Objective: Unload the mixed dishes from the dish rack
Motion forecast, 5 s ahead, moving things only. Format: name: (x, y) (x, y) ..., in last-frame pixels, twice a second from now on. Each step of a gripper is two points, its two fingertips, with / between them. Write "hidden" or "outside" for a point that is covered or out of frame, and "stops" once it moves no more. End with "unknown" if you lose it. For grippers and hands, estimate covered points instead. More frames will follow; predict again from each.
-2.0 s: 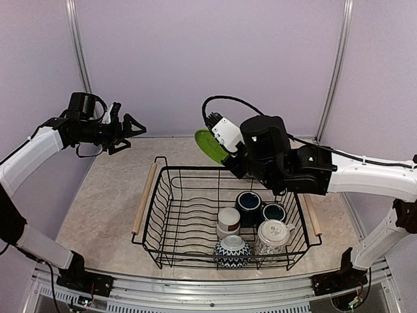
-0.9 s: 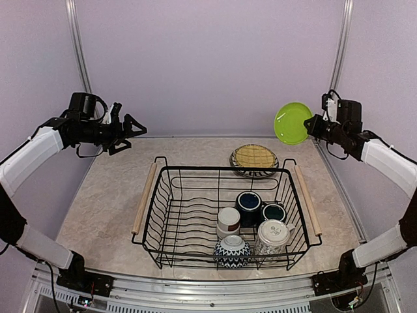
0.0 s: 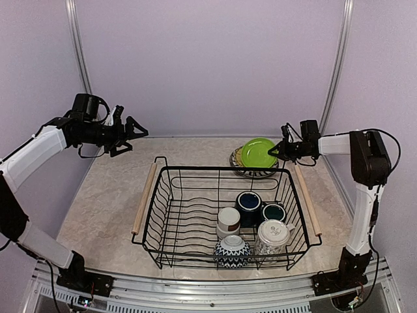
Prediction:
robot's left gripper: (132, 147)/(147, 133) (132, 146)/(147, 133) (132, 146)/(147, 133) (132, 146)/(147, 133) (132, 145)/(147, 132) (119, 130)/(136, 117) (115, 104)/(130, 88) (110, 112)/(127, 100) (115, 114)/(131, 102) stops
robot's right gripper: (270, 152)/(271, 153) (266, 150)/(269, 152) (265, 153)/(274, 156) (270, 152)/(284, 154) (284, 141)/(301, 139) (278, 138)/(299, 134) (244, 157)/(266, 148) (206, 196)/(230, 180) (210, 217)/(231, 200) (218, 230)/(234, 212) (221, 229)/(233, 215)

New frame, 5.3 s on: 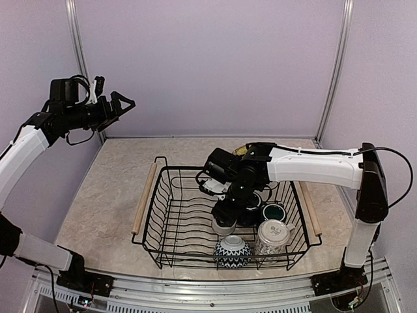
white cup with brown band: (224, 220) (218, 172) (204, 135) (189, 132) (184, 133) (182, 135) (161, 129) (131, 124) (118, 147) (119, 165) (120, 170)
robot's left gripper: (118, 116)/(134, 104) (132, 120)/(145, 108) (166, 129)/(169, 114) (183, 135)/(180, 122) (185, 131)/(184, 127) (185, 131)/(184, 131) (170, 126)/(171, 125) (136, 117)/(137, 117) (125, 146)/(126, 145) (126, 164)/(127, 163) (127, 168)/(128, 167)
robot's right gripper: (220, 224)/(232, 210) (208, 175)/(225, 166) (202, 131)/(215, 129) (189, 138)/(199, 136) (188, 133)/(195, 132) (188, 138)/(197, 137) (196, 135)/(213, 134) (202, 147)/(222, 144) (204, 155)/(225, 151) (204, 161)/(225, 155) (204, 167)/(227, 159)

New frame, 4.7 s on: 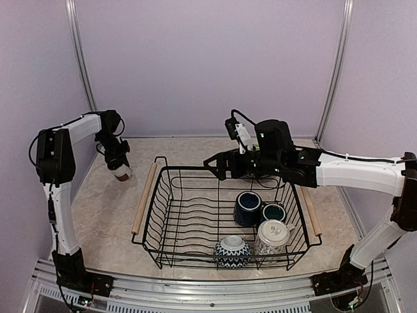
dark blue mug: (248, 209) (248, 209) (248, 209) (248, 209) (248, 209) (248, 209) (247, 209) (246, 209) (241, 200) (231, 190) (217, 154)
robot's left gripper: (127, 167)/(128, 166) (128, 169)/(129, 168) (126, 171)/(131, 169) (123, 168)/(133, 162) (116, 155)/(132, 145) (114, 139)/(132, 125) (118, 132)/(135, 118) (119, 132)/(136, 118) (119, 132)/(136, 118) (120, 131)/(137, 118) (154, 125)/(160, 114)
robot's right gripper: (205, 164)/(226, 157) (204, 168)/(227, 160) (207, 169)/(230, 161) (224, 184)/(249, 172) (234, 198)/(256, 179) (240, 211)/(256, 190) (240, 212)/(256, 191) (240, 217)/(254, 198) (237, 215)/(252, 199) (225, 195)/(242, 181) (213, 156)/(230, 149)

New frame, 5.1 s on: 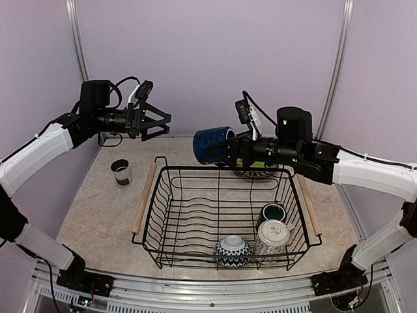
dark blue mug: (214, 145) (201, 133) (193, 134) (192, 138) (173, 137) (117, 140) (96, 169) (92, 189) (95, 191) stops
robot's left gripper: (168, 128)/(169, 119) (186, 137)/(182, 127) (188, 136)/(187, 133) (188, 135)/(187, 135) (174, 133)/(175, 133) (114, 140)/(116, 139) (93, 162)/(94, 161) (99, 181)/(100, 180) (100, 186)/(106, 176) (94, 180)/(105, 159) (99, 141)/(115, 120)
robot's right gripper: (210, 147)/(225, 141) (198, 133)/(209, 129) (190, 135)/(199, 130) (193, 136)/(203, 132) (209, 133)/(224, 128) (215, 137)/(233, 132) (219, 137)/(239, 133) (221, 142)/(242, 137) (213, 155)/(236, 146) (208, 207)/(227, 190) (220, 233)/(239, 216)

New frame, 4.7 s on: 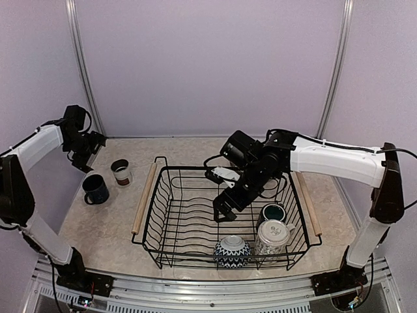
robot's left gripper: (92, 168)/(104, 146) (107, 131)/(123, 113) (121, 126)/(137, 112) (124, 127)/(141, 113) (124, 127)/(141, 113) (125, 127)/(142, 114) (126, 128)/(143, 114) (127, 128)/(143, 114) (128, 129)/(144, 115) stops
robot's right gripper: (216, 220)/(235, 204) (219, 238)/(238, 221) (219, 245)/(237, 232) (227, 249)/(241, 239) (226, 249)/(241, 239) (224, 247)/(238, 237) (227, 246)/(238, 238) (227, 243)/(236, 236) (226, 237)/(236, 232) (223, 226)/(231, 221) (219, 212)/(231, 204)

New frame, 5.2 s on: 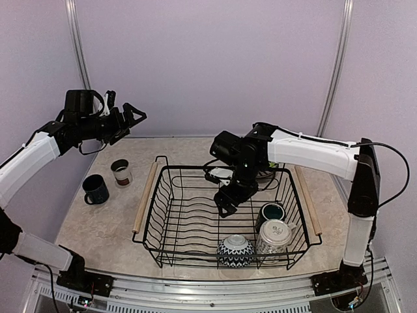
dark green mug: (270, 218) (270, 218) (270, 218) (271, 218) (272, 218) (272, 218) (272, 218) (272, 218) (269, 216) (255, 194) (235, 167)
robot's left gripper: (129, 130)/(146, 116) (132, 131)/(148, 117) (137, 129)/(152, 116) (137, 129)/(152, 116) (138, 131)/(153, 117) (138, 132)/(154, 119) (138, 131)/(154, 118) (139, 133)/(155, 120) (139, 133)/(156, 120) (139, 133)/(156, 120) (153, 135)/(165, 122)
robot's right gripper: (222, 216)/(238, 203) (212, 232)/(235, 213) (208, 243)/(233, 225) (217, 252)/(239, 234) (226, 237)/(247, 221) (228, 226)/(250, 210) (258, 215)/(284, 201) (260, 218)/(286, 207) (259, 215)/(281, 206) (246, 190)/(269, 185) (235, 163)/(253, 164)

